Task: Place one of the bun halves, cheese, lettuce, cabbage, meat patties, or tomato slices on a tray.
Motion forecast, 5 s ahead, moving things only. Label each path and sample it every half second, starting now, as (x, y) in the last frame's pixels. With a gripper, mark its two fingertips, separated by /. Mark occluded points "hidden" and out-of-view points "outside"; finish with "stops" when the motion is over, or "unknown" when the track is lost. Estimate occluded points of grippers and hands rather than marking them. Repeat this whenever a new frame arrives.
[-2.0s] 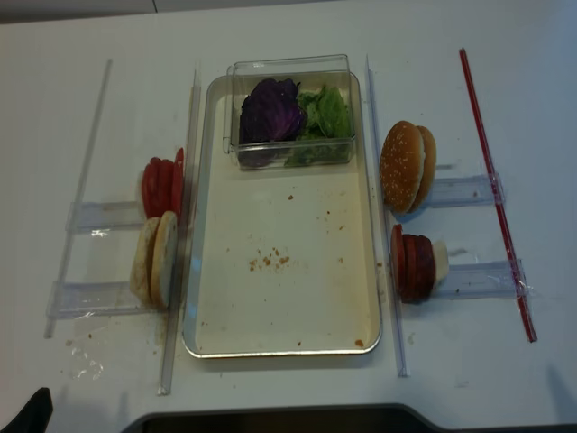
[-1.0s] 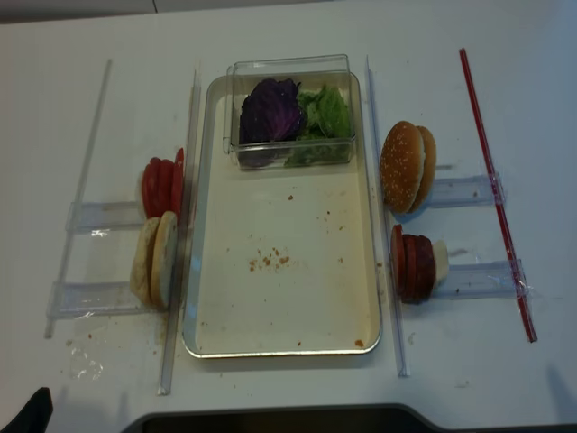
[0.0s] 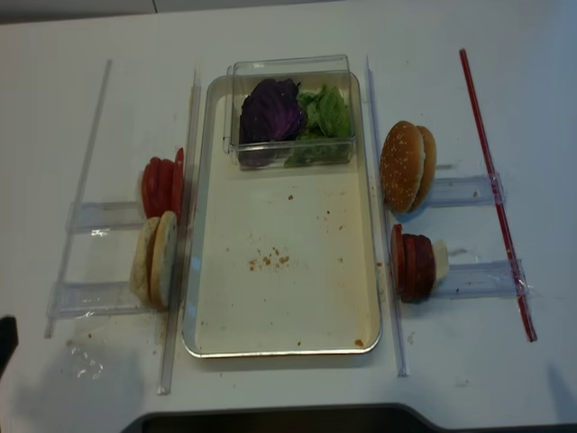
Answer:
black robot gripper: (12, 318)/(0, 305) (32, 268)/(2, 257) (81, 256)/(49, 250) (130, 243)/(97, 243) (164, 238)/(127, 240) (181, 242)/(137, 241) (197, 247)/(147, 241) (194, 250)/(147, 246) (191, 254)/(146, 250) (177, 253)/(150, 250) (171, 253)/(152, 250)

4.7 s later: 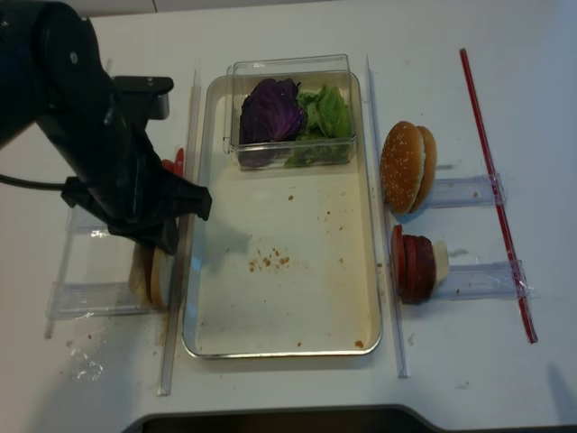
plain bottom bun half: (163, 260) (163, 260) (162, 260) (162, 260) (162, 242) (172, 226) (203, 218) (242, 209) (266, 211) (289, 214) (291, 225)
pale bun half: (143, 261) (143, 261) (143, 261) (143, 261) (149, 255) (154, 250) stops
black robot gripper: (171, 253)/(151, 250) (170, 253)/(153, 250) (169, 254)/(153, 251) (169, 255)/(153, 252) (166, 234)/(150, 231) (171, 219)/(157, 217) (201, 210)/(187, 211) (240, 199)/(226, 204) (260, 197)/(246, 203) (279, 197)/(266, 204) (281, 212)/(268, 221)

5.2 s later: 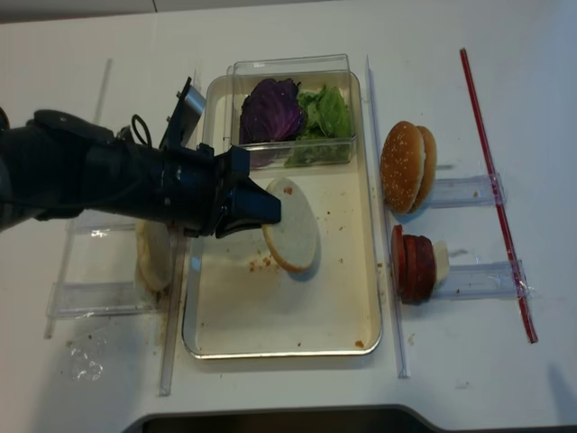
plain bottom bun half: (290, 225) (290, 245) (290, 248) (292, 247) (284, 262) stops
black robot gripper: (279, 212)/(267, 221) (281, 230)/(269, 237) (280, 235)/(268, 242) (287, 229)/(265, 248) (288, 228)/(264, 249) (285, 226)/(258, 244) (271, 203)/(239, 215) (242, 182)/(203, 184) (192, 195)/(148, 192) (143, 241)/(100, 249) (94, 288)/(51, 306)

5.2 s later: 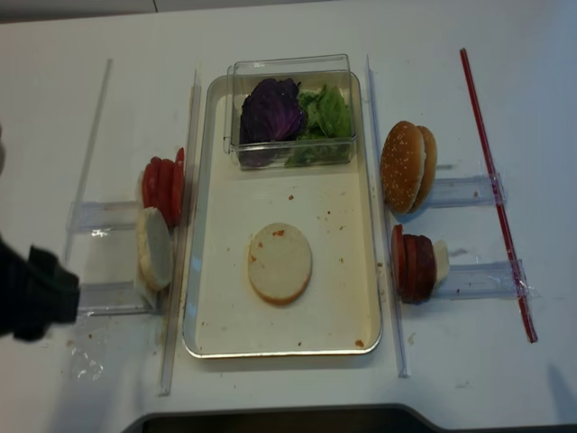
black robot gripper: (75, 307)/(32, 329) (67, 342)/(10, 327) (66, 383)/(11, 366) (54, 398)/(0, 377) (59, 401)/(0, 380) (58, 400)/(0, 380) (50, 396)/(0, 377) (39, 389)/(0, 373) (30, 382)/(0, 368) (37, 382)/(0, 368) (40, 383)/(0, 369)

